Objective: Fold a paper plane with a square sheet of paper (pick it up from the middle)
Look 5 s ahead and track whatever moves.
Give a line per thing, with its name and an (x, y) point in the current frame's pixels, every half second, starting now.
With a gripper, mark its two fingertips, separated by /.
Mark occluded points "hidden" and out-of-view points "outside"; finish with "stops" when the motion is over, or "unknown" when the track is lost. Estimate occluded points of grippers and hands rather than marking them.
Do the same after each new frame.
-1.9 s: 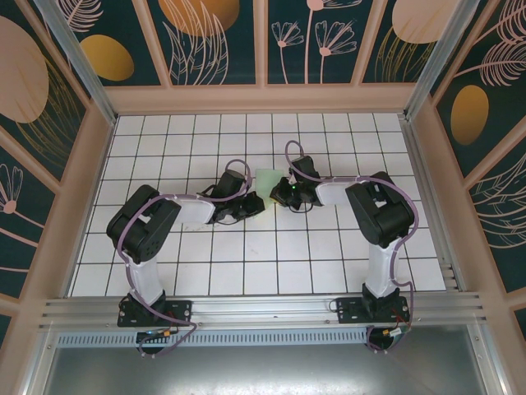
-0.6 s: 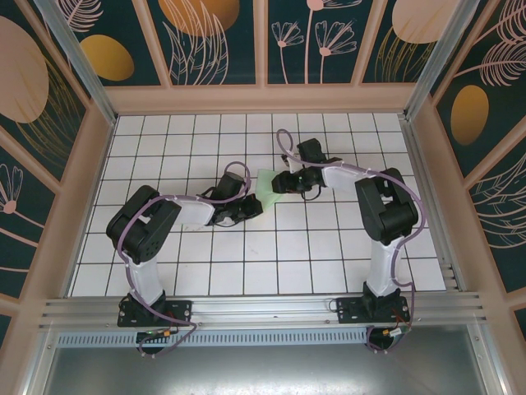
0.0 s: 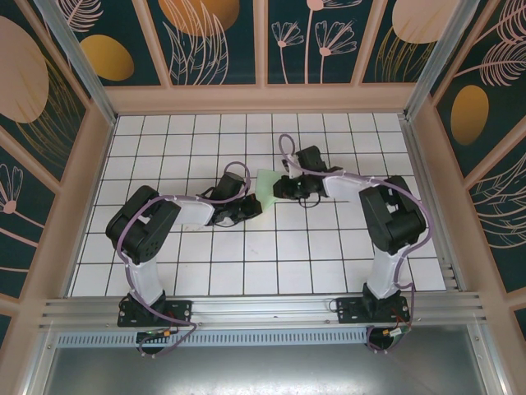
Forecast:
robot's left gripper: (260, 210)/(260, 210) (260, 210)/(260, 210) (260, 211)/(260, 210) (259, 211)/(259, 210) (257, 211)/(258, 210) (255, 213)/(255, 213) (249, 212)/(249, 212) (255, 212)/(255, 212) (253, 212)/(254, 212) (252, 212)/(253, 212) (256, 201)/(261, 200)
robot's right gripper: (273, 193)/(276, 193) (266, 204)/(266, 204) (269, 202)/(270, 202) (288, 184)/(288, 184) (265, 200)/(265, 200) (266, 202)/(267, 202) (266, 202)/(267, 202) (268, 201)/(268, 201) (259, 202)/(260, 203) (274, 201)/(275, 201) (294, 182)/(298, 184)

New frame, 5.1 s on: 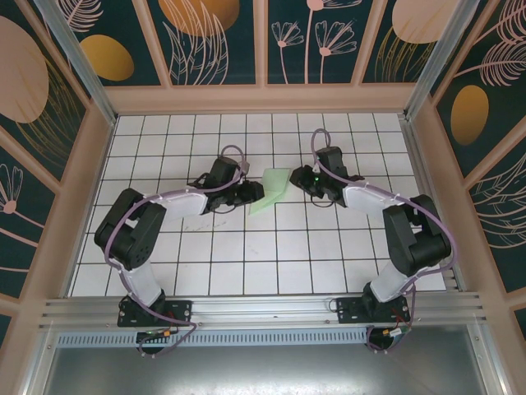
green paper sheet: (272, 188) (271, 188) (271, 188) (270, 188) (272, 190) (275, 194) (278, 197) (280, 197) (281, 197) (284, 198) (287, 199)
robot's left gripper: (256, 196)/(263, 193) (240, 181)/(258, 178) (222, 176)/(247, 171) (226, 179)/(249, 174) (237, 181)/(256, 183) (244, 184)/(261, 192) (258, 195)/(271, 208) (269, 202)/(276, 211) (271, 203)/(274, 207) (274, 205)/(274, 206) (279, 205)/(279, 205)
robot's right gripper: (292, 178)/(299, 182) (278, 186)/(288, 194) (268, 186)/(276, 191) (269, 189)/(271, 190) (277, 183)/(277, 183) (282, 199)/(283, 200) (283, 199)/(283, 200) (280, 198)/(281, 199) (281, 198)/(283, 199) (283, 188)/(291, 198) (297, 186)/(306, 194)

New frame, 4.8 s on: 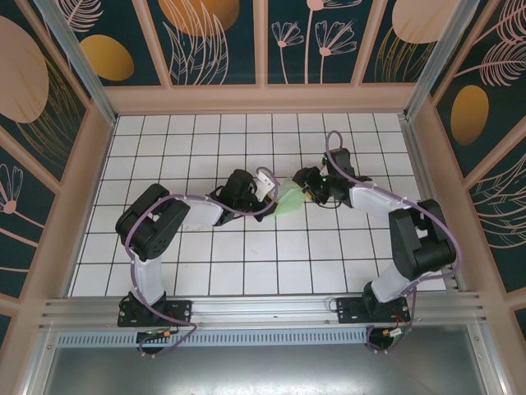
robot's left gripper: (277, 204)/(278, 204) (281, 207)/(281, 208) (281, 206)/(281, 206) (276, 209)/(277, 209) (275, 208)/(275, 208) (274, 207)/(275, 207) (268, 196)/(272, 195) (276, 202)/(278, 202) (277, 205)/(278, 205) stops
robot's right gripper: (294, 181)/(303, 190) (295, 191)/(302, 197) (292, 197)/(298, 201) (287, 195)/(293, 199) stops

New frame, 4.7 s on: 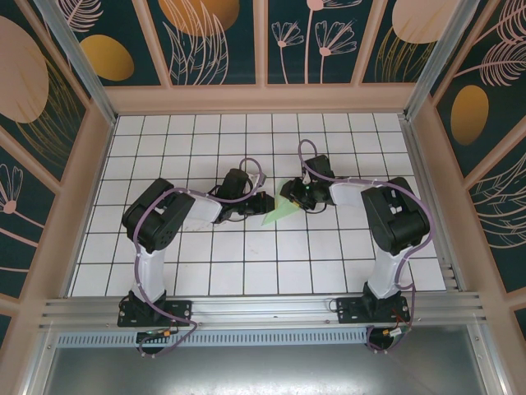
robot's right gripper: (283, 195)/(291, 201) (285, 197)/(292, 202) (284, 197)/(292, 203) (286, 199)/(292, 203) (287, 200)/(292, 204) (287, 200)/(292, 204) (287, 198)/(293, 202) (287, 191)/(287, 191) (282, 199)/(282, 200) (287, 200)/(288, 201) (290, 191)/(291, 192)

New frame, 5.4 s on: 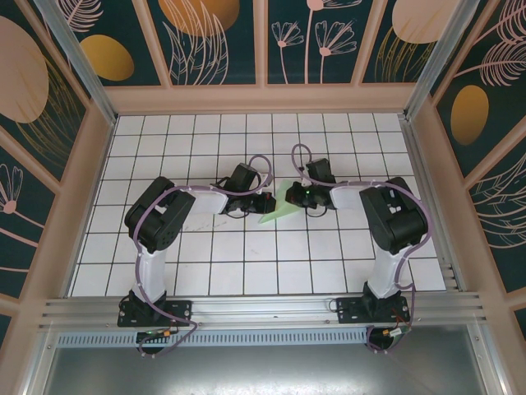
robot's left gripper: (274, 207)/(274, 207) (274, 207)/(274, 207) (274, 207)/(274, 207) (273, 206)/(274, 206) (273, 198)/(273, 198) (278, 206)/(278, 206) (273, 210)/(274, 210) (270, 213)/(270, 213) (265, 218)/(265, 218) (258, 224)/(259, 224) (266, 208)/(267, 208)
robot's right gripper: (287, 197)/(288, 198) (313, 183)/(314, 183) (285, 191)/(285, 191) (286, 197)/(286, 197) stops

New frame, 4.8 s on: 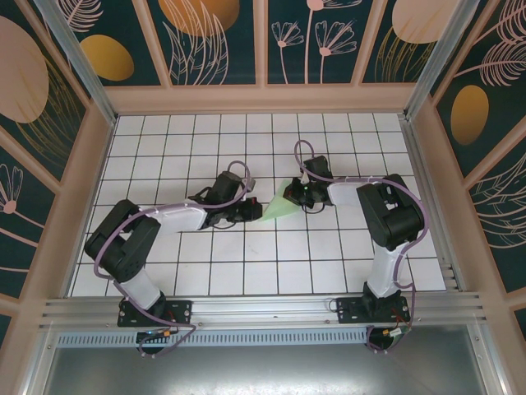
green paper sheet: (286, 200) (286, 200) (286, 200) (286, 200) (286, 200) (286, 200) (286, 199) (286, 199) (285, 200) (284, 200) (281, 186)
robot's left gripper: (262, 213)/(262, 212) (267, 214)/(267, 214) (265, 218)/(266, 218) (265, 218)/(266, 218) (266, 216)/(266, 216) (265, 217)/(265, 217) (265, 217)/(265, 217) (263, 189)/(277, 187) (226, 167)/(252, 164) (217, 174)/(242, 170) (218, 183)/(241, 176)
robot's right gripper: (285, 197)/(286, 197) (285, 197)/(286, 197) (284, 192)/(284, 192) (274, 208)/(274, 208) (273, 208)/(274, 208) (282, 202)/(283, 202) (309, 181)/(310, 181) (309, 176)/(315, 181) (285, 187)/(294, 196) (276, 193)/(282, 199) (276, 192)/(276, 192)

